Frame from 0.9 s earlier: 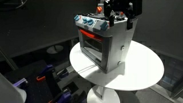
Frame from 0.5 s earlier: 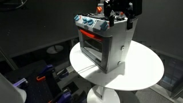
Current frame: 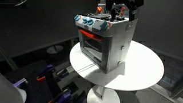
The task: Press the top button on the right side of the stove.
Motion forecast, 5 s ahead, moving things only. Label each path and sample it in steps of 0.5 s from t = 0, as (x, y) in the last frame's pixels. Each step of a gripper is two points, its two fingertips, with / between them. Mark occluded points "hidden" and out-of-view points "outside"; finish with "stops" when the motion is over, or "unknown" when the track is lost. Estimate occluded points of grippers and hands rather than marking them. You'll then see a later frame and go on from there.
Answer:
black robot gripper: (113, 20)/(132, 21) (115, 7)/(132, 6) (120, 9)/(133, 10) (120, 11)/(133, 12) (122, 9)/(135, 10) (124, 9)/(136, 10) (124, 8)/(136, 10) (121, 6)/(135, 7) (118, 4)/(133, 3) outside outside

